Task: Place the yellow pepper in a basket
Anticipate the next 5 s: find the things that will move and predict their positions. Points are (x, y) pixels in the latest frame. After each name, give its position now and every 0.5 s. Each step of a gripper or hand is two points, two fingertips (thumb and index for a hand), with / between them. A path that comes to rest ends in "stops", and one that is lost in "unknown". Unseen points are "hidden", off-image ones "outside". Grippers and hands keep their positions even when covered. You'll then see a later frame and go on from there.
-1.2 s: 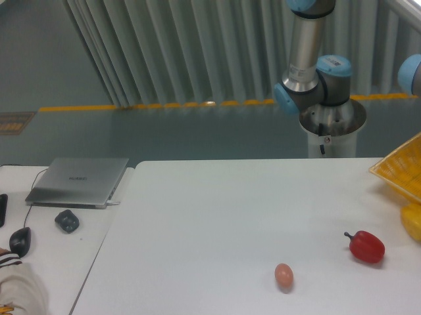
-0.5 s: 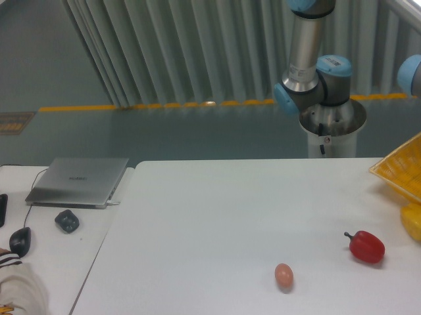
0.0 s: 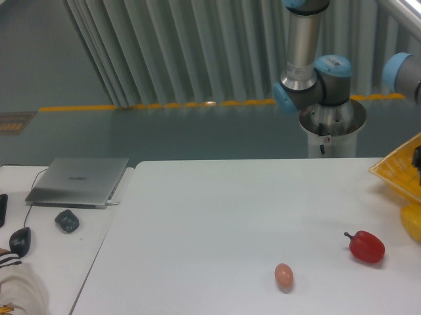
gripper: outside outside/(403, 193) outside/(400, 211) outside/(403, 215) outside/(407, 216) outside/(405, 221) outside/(405, 223) outside/(404, 225) (419, 233)/(391, 226) outside/(393, 221) outside/(405, 218)

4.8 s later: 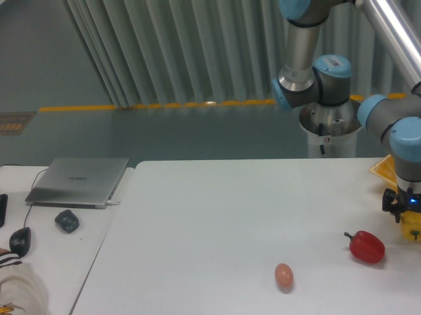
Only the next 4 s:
yellow pepper: (414, 225) (416, 226) (417, 227) (414, 227) (412, 216) (412, 197) hidden hidden hidden
human hand: outside outside (0, 236)/(7, 226) (3, 229)/(12, 222) (7, 224)/(17, 219) (11, 223)/(21, 217) stops
gripper: outside/(403, 218) outside/(406, 219) outside/(407, 222) outside/(411, 225) (417, 225)/(398, 221) (419, 200)/(400, 197) outside outside outside

